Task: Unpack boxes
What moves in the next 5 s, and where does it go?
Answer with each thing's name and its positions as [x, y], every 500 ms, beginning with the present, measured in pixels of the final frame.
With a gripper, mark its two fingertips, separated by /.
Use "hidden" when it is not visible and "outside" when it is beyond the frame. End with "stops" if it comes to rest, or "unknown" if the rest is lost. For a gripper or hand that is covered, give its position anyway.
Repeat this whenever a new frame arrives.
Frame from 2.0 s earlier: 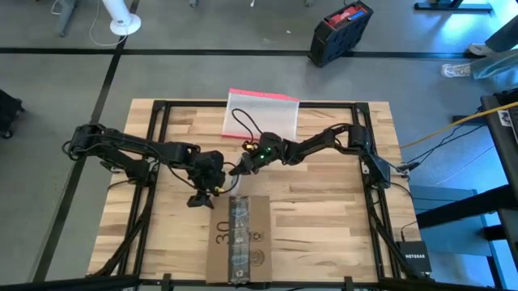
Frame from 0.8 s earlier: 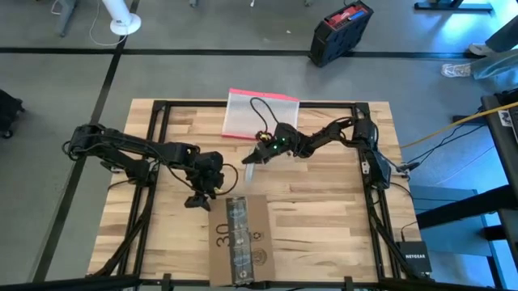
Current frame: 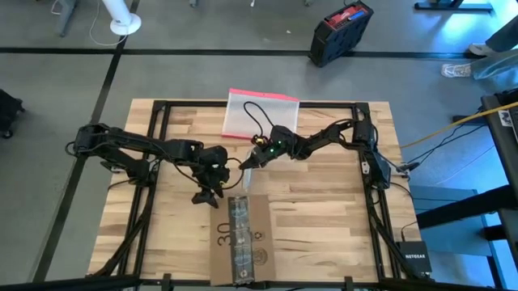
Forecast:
grey utility knife: [247, 171] [245, 173] [244, 174] [244, 175] [246, 174] [243, 172] [235, 171] [232, 173] [232, 177] stops
robot's right gripper: [239, 168]/[240, 169] [232, 163]/[233, 164] [230, 177]/[231, 177] [234, 175]/[235, 175] [236, 176]/[236, 176] [234, 168]/[234, 168] [223, 171]/[224, 171] [222, 175]/[222, 176] stops

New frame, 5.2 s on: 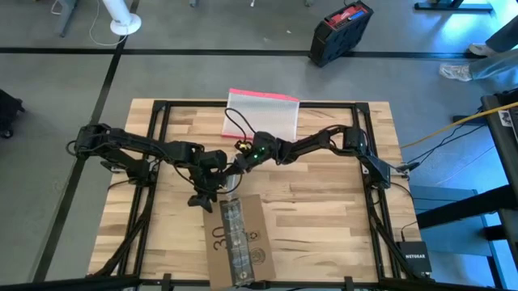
taped cardboard box: [239, 241] [241, 240] [244, 240] [244, 240] [242, 239] [242, 239] [242, 239] [242, 239] [245, 234] [250, 209] [249, 183]
grey utility knife: [231, 178] [237, 177] [242, 176] [244, 174] [244, 173] [251, 188] [259, 207] [267, 221] [274, 214] [265, 183] [265, 164]
robot's left gripper: [215, 204]/[211, 212] [215, 203]/[211, 212] [216, 201]/[212, 209] [214, 202]/[209, 210] [215, 200]/[211, 208] [220, 192]/[215, 199] [213, 198]/[208, 205] [207, 221]/[203, 229] [213, 227]/[211, 235] [222, 197]/[223, 205] [219, 158]/[221, 167]
robot's right gripper: [223, 176]/[224, 177] [229, 177]/[230, 178] [234, 176]/[234, 177] [238, 174]/[238, 175] [236, 172]/[236, 173] [239, 166]/[238, 167] [245, 200]/[244, 200] [260, 231]/[259, 230] [266, 224]/[266, 222] [254, 184]/[255, 182] [252, 160]/[253, 159]

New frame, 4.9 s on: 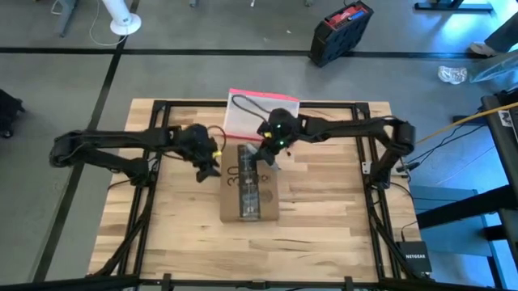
taped cardboard box: [249, 183] [249, 183] [249, 183] [243, 188] stops
grey utility knife: [263, 158] [274, 192] [282, 220] [285, 216] [286, 201] [284, 172] [282, 159] [279, 173] [274, 181] [277, 182] [282, 198]
robot's left gripper: [219, 166]/[220, 174] [223, 139]/[226, 147] [225, 134]/[228, 141] [216, 152]/[216, 160] [196, 174]/[196, 181] [200, 194]/[198, 200] [206, 183]/[203, 190] [204, 164]/[205, 170] [203, 169]/[204, 176] [200, 171]/[202, 178] [201, 174]/[201, 180]
robot's right gripper: [251, 160]/[252, 158] [265, 198]/[266, 196] [272, 225]/[272, 222] [274, 222]/[275, 219] [278, 204]/[279, 201] [277, 173]/[279, 170] [275, 151]/[277, 149] [268, 177]/[270, 174] [260, 184]/[262, 182] [269, 185]/[270, 182] [276, 207]/[277, 204]

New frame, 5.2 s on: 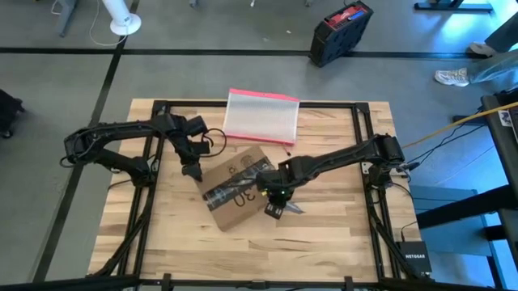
taped cardboard box: [240, 188] [236, 184] [228, 178] [228, 178] [229, 178] [229, 178] [228, 178] stops
grey utility knife: [284, 204] [280, 183] [274, 156] [275, 160] [271, 159] [269, 161] [268, 183] [267, 207] [272, 201] [279, 190] [281, 184]
robot's left gripper: [201, 175]/[201, 181] [195, 192]/[194, 197] [211, 203]/[208, 208] [193, 195]/[192, 202] [209, 206]/[207, 212] [226, 208]/[223, 212] [220, 169]/[220, 174] [219, 140]/[221, 144] [219, 142]/[220, 144] [205, 167]/[206, 169] [197, 179]/[198, 181]
robot's right gripper: [275, 206]/[276, 204] [275, 184]/[277, 181] [264, 156]/[265, 154] [269, 168]/[270, 166] [262, 162]/[263, 160] [256, 150]/[257, 148] [258, 197]/[258, 194] [253, 218]/[253, 215] [257, 213]/[257, 209] [269, 194]/[269, 191] [275, 186]/[276, 183]

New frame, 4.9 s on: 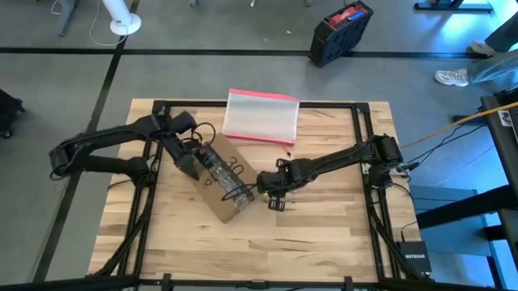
grey utility knife: [282, 187] [277, 172] [277, 192] [277, 203] [277, 199] [278, 186] [275, 173] [258, 161] [239, 162] [232, 163] [226, 167]
robot's left gripper: [198, 177]/[199, 179] [203, 165]/[201, 174] [196, 158]/[198, 165] [193, 150]/[197, 155] [184, 153]/[189, 158] [185, 173]/[189, 176] [177, 187]/[179, 192] [206, 160]/[204, 170] [212, 164]/[210, 173] stops
robot's right gripper: [273, 189]/[274, 185] [264, 173]/[265, 169] [262, 195]/[263, 192] [263, 210]/[264, 207] [263, 207]/[263, 204] [265, 184]/[267, 181] [275, 176]/[277, 174] [245, 156]/[245, 153] [230, 157]/[231, 154] [224, 161]/[225, 158] [219, 163]/[219, 160]

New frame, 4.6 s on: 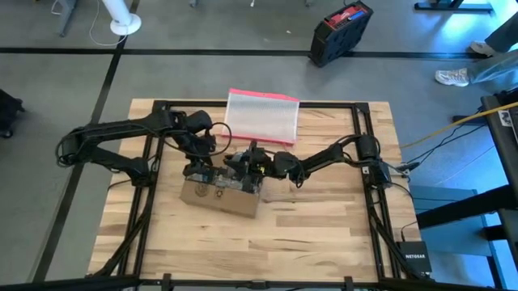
taped cardboard box: [223, 184] [223, 184] [222, 183] [222, 180] [221, 178] [219, 180] [216, 179] [215, 175] [220, 170] stops
grey utility knife: [231, 163] [224, 167] [220, 169] [219, 168] [219, 167] [219, 168] [226, 168] [238, 166] [252, 163] [260, 161] [268, 159]
robot's left gripper: [212, 166]/[209, 175] [210, 170]/[208, 179] [207, 175]/[204, 183] [207, 173]/[204, 182] [207, 166]/[205, 176] [203, 171]/[200, 180] [196, 171]/[194, 180] [196, 169]/[195, 178] [201, 166]/[200, 176] stops
robot's right gripper: [224, 160]/[225, 157] [216, 164]/[217, 161] [216, 168]/[217, 165] [216, 165]/[216, 161] [216, 169]/[217, 166] [217, 170]/[217, 167] [220, 171]/[220, 168] [230, 167]/[231, 164] [242, 163]/[243, 160] [253, 158]/[254, 155] [255, 157]/[256, 154]

